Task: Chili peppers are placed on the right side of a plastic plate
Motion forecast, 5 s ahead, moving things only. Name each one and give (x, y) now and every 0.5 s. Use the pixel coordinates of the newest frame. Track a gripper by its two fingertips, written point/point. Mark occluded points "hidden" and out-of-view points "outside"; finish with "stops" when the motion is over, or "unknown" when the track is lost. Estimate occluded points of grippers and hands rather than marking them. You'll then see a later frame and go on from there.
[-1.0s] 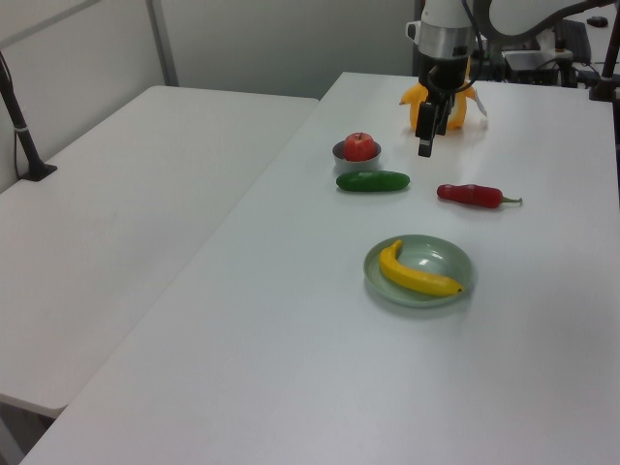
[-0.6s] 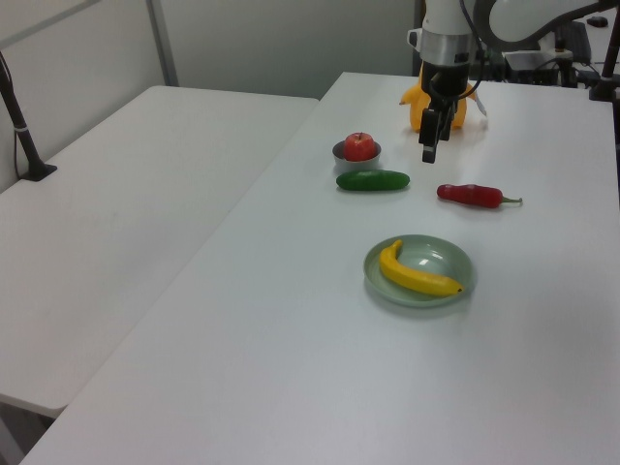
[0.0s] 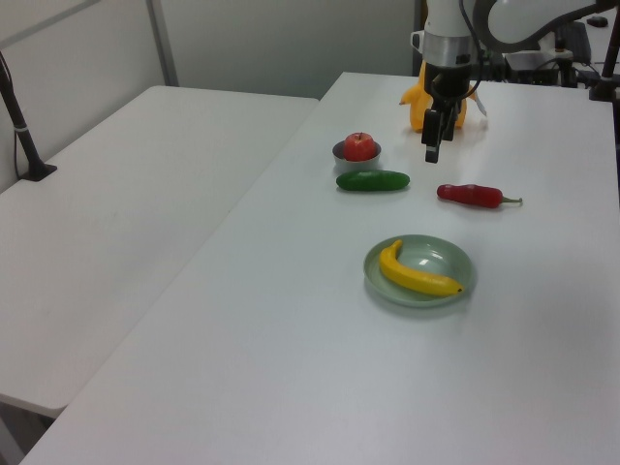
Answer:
red chili pepper: (474, 196) (474, 196) (474, 196) (474, 196) (474, 196) (474, 196) (472, 194) (455, 194) (442, 205) (433, 215) (430, 227)
gripper: (446, 142)/(432, 163) (451, 137)/(437, 158) (472, 140)/(457, 162) (475, 163)/(462, 187) (474, 173)/(461, 197) (473, 186)/(464, 206) (465, 193)/(461, 202) (441, 190)/(437, 198) (431, 204)/(427, 212) (423, 211)/(419, 219) (427, 201)/(415, 226)

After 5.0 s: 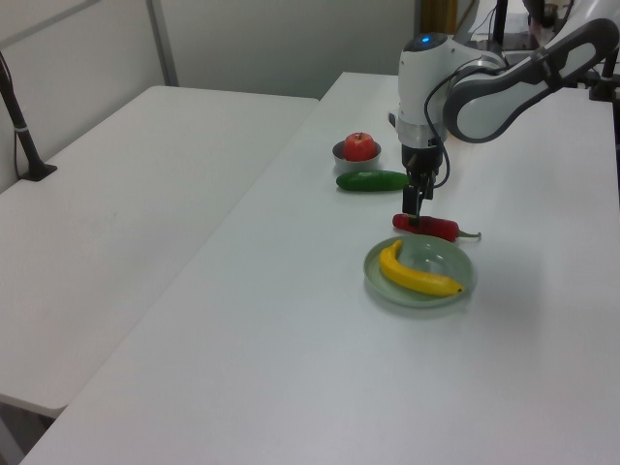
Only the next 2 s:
gripper: (427, 201)/(415, 226) (422, 179)/(408, 203) (436, 135)/(417, 153) (446, 118)/(425, 134) (448, 124)/(427, 141)

